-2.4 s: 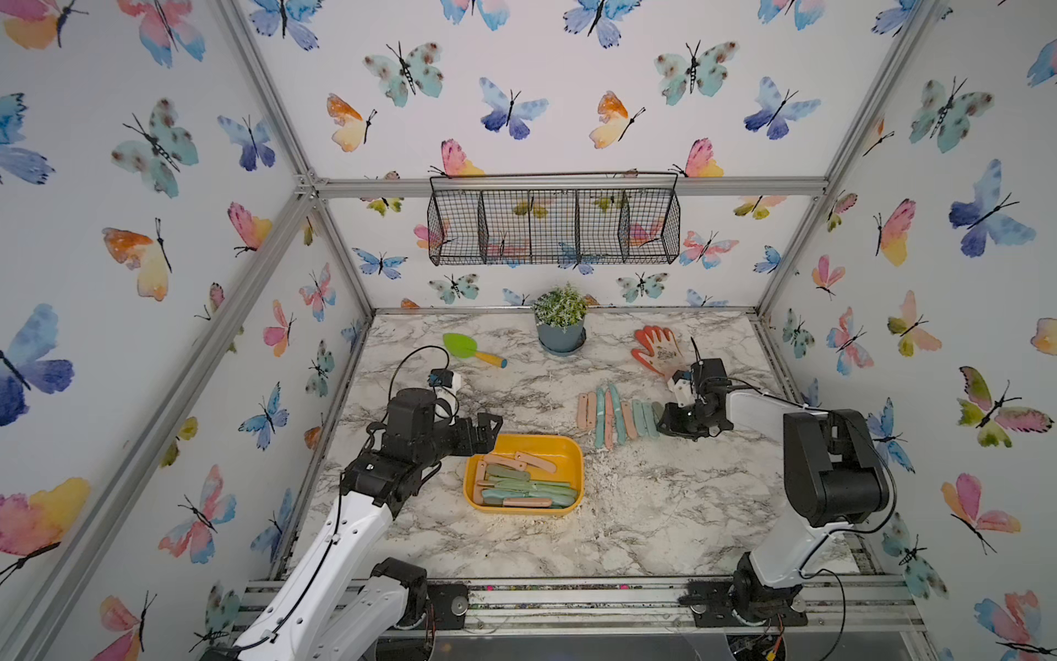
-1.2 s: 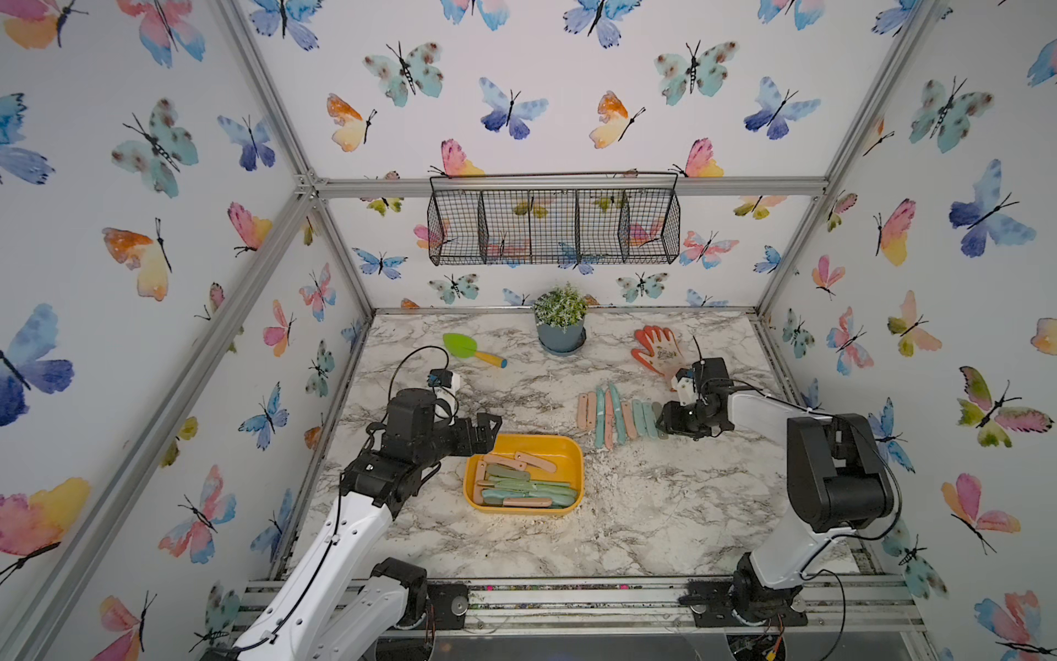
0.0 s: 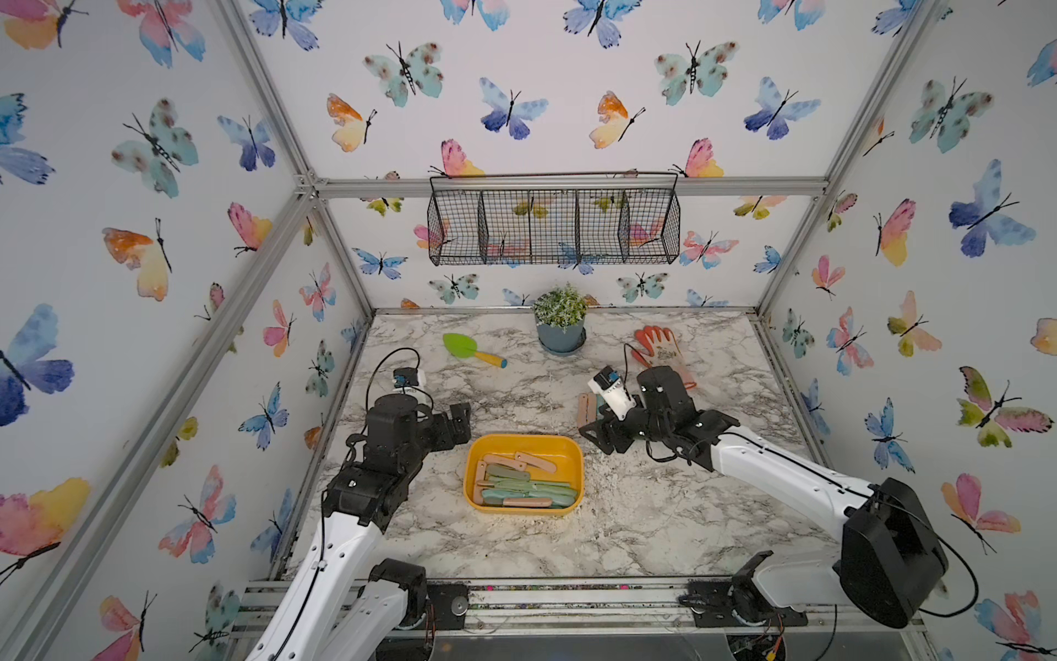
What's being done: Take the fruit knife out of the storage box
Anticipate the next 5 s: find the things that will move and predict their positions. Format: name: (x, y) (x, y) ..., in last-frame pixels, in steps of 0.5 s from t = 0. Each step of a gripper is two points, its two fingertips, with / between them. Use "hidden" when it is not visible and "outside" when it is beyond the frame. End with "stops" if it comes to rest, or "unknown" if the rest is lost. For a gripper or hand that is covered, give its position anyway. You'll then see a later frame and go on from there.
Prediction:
robot's right gripper: (580, 430)/(599, 411) (531, 463)/(544, 440) (528, 465)/(539, 446) (534, 468)/(544, 450) (535, 469)/(544, 451) (535, 467)/(543, 452) (537, 463)/(542, 454) (537, 461)/(542, 453) (534, 453)/(539, 444) (545, 433)/(552, 425) (546, 445)/(555, 433)

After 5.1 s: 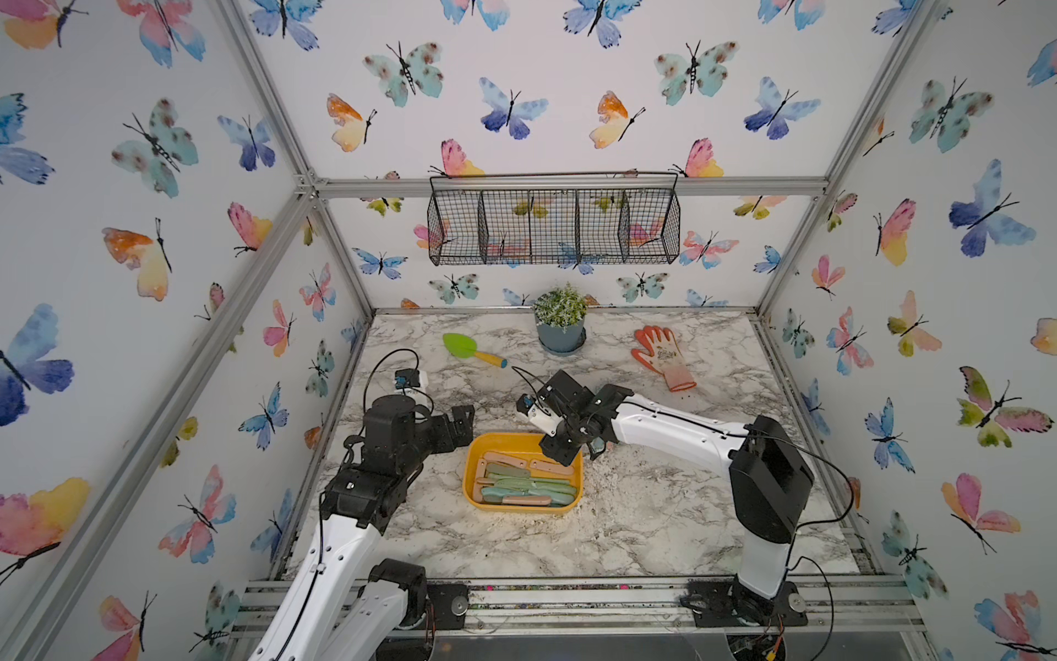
pink folded fruit knife: (550, 468) (550, 468) (550, 468) (550, 468) (550, 469) (549, 468) (547, 461) hidden hidden (683, 413) (676, 420)
robot's left gripper: (426, 414)/(471, 408) (426, 414)/(471, 408) (425, 414)/(470, 408) (424, 414)/(469, 408) (423, 414)/(469, 408) (423, 414)/(469, 408) (423, 414)/(468, 408) (424, 414)/(469, 408) (452, 414)/(493, 414) stops
robot's right gripper: (545, 452)/(554, 438) (551, 472)/(560, 456) (550, 475)/(557, 459) (548, 473)/(554, 460) (549, 471)/(553, 462) (546, 464)/(550, 456) (542, 455)/(547, 446) (557, 423)/(563, 417) (639, 402)/(647, 399) (675, 409)/(683, 409) (671, 416)/(679, 416)

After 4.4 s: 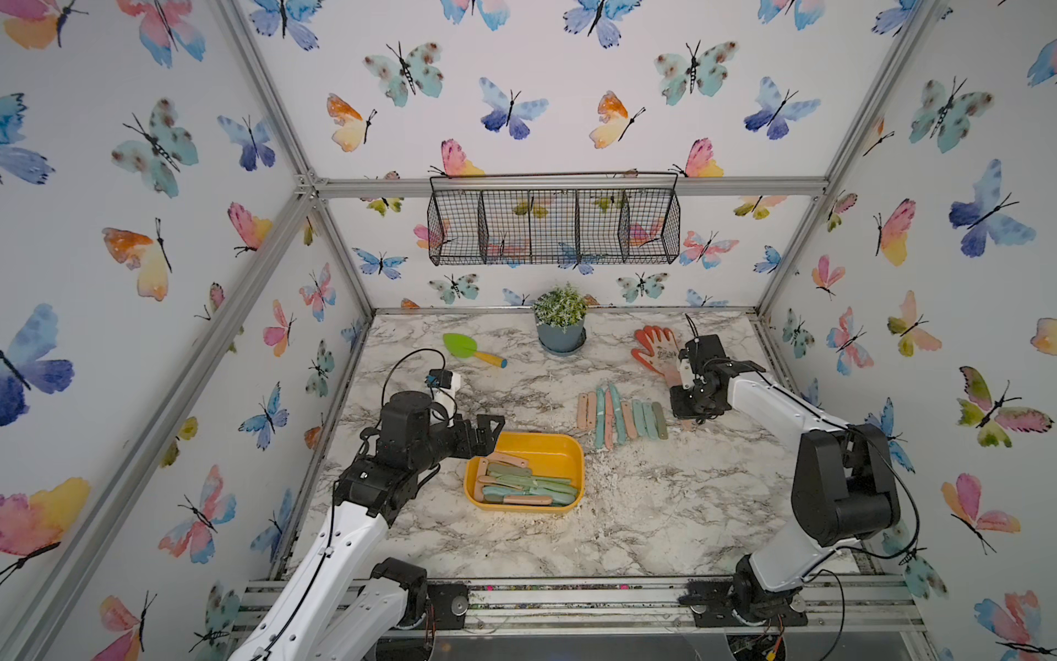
robot's left gripper: (462, 417)/(502, 419) (457, 417)/(498, 418) (454, 416)/(496, 417) (453, 416)/(495, 416) (453, 416)/(495, 416) (452, 416)/(494, 416) (448, 416)/(491, 415) (416, 411)/(462, 404) (400, 415)/(448, 403) stops
robot's right gripper: (677, 408)/(685, 408) (671, 416)/(679, 416) (670, 419)/(678, 419) (669, 420)/(678, 420) (669, 420)/(679, 420) (669, 420)/(679, 420) (667, 396)/(679, 396) (591, 403)/(603, 392) (522, 459)/(529, 441) (521, 484)/(526, 463) (525, 494)/(529, 471)

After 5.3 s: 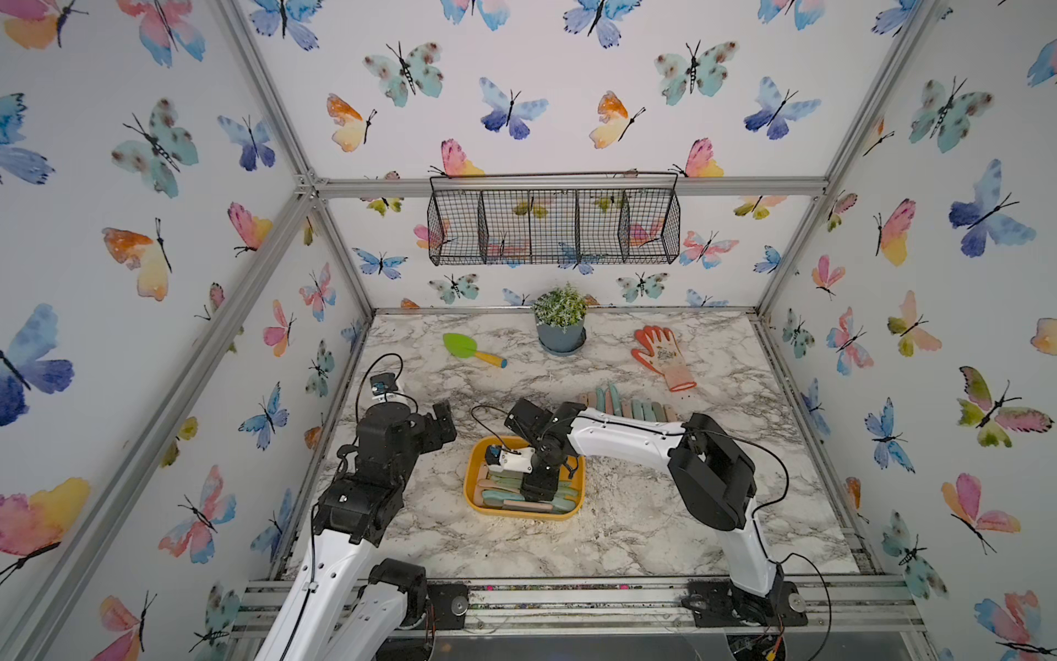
long green fruit knife: (533, 486) (533, 484) (530, 473) (530, 468) stops
robot's left gripper: (397, 416)/(445, 403) (397, 416)/(445, 403) (397, 416)/(445, 403) (397, 416)/(445, 403) (417, 417)/(463, 409) (408, 405)/(455, 396) (410, 398)/(458, 390) (412, 400)/(459, 394) (413, 404)/(460, 397) stops
robot's right gripper: (526, 500)/(531, 473) (528, 491)/(534, 465) (534, 474)/(541, 451) (530, 470)/(538, 445) (532, 471)/(543, 452) (539, 483)/(552, 466) (538, 486)/(551, 471) (542, 481)/(549, 473) (541, 474)/(549, 464) (541, 460)/(550, 449) (539, 462)/(548, 451)

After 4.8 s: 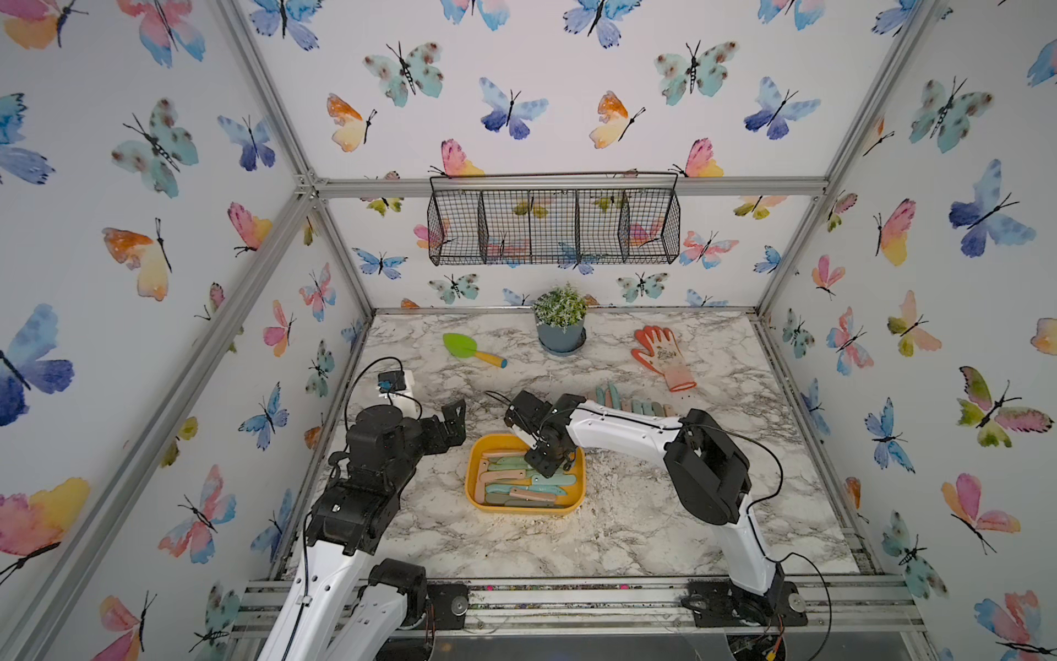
long green fruit knife: (530, 463) (530, 458) (530, 456) (530, 456) (530, 456) (530, 456) (532, 459) (533, 459) (535, 458) (537, 453) (562, 451)
robot's left gripper: (415, 409)/(462, 402) (416, 410)/(463, 403) (419, 407)/(465, 400) (417, 405)/(464, 398) (417, 405)/(463, 397) (417, 404)/(463, 397) (417, 404)/(463, 397) (417, 404)/(463, 397) (418, 404)/(464, 397) (443, 420)/(485, 417) (453, 425)/(494, 423)
robot's right gripper: (540, 462)/(550, 450) (540, 462)/(545, 455) (538, 461)/(542, 455) (535, 466)/(540, 459) (533, 469)/(541, 457) (534, 467)/(539, 461) (538, 468)/(542, 462) (544, 469)/(548, 462) (546, 464)/(549, 458) (546, 456)/(550, 450) (564, 437)/(569, 432)

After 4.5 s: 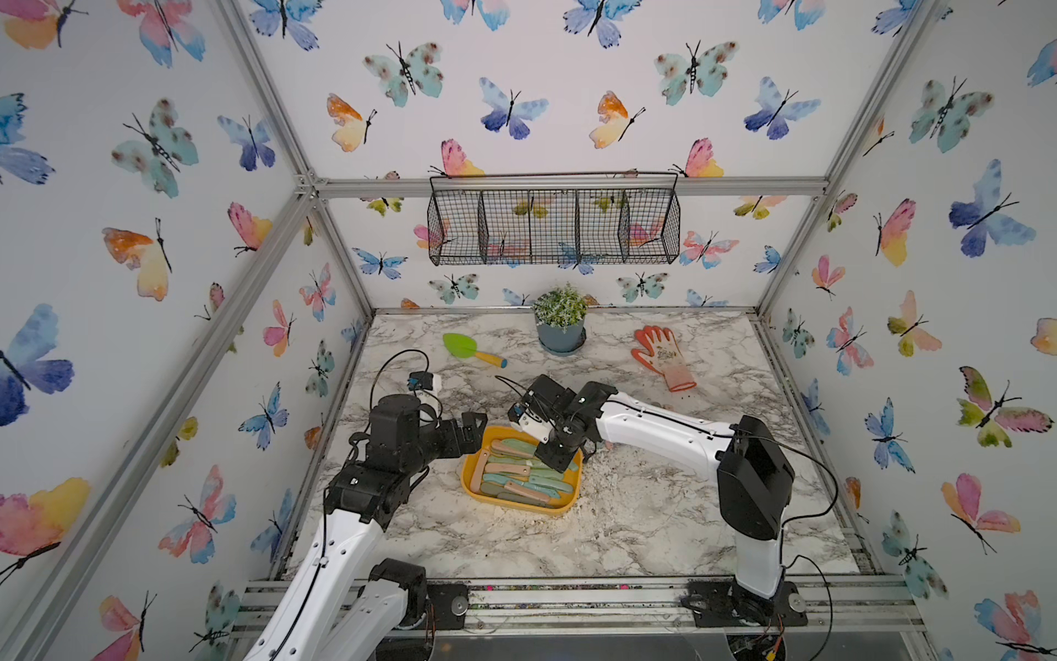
long green fruit knife: (537, 453) (562, 451) (588, 448) (593, 448) (593, 448) (593, 448) (593, 446) (595, 441) (596, 436) (621, 426) (672, 426)
robot's left gripper: (443, 420)/(485, 417) (453, 425)/(494, 423) stops
robot's right gripper: (546, 456)/(550, 450) (564, 437)/(569, 432) (643, 420)/(649, 418) (614, 439)/(623, 433) (603, 461)/(614, 452) (602, 460)/(612, 451) (600, 460)/(609, 451) (602, 460)/(606, 455) (595, 448)/(600, 443) (626, 426)/(633, 423) (688, 433)/(696, 433)

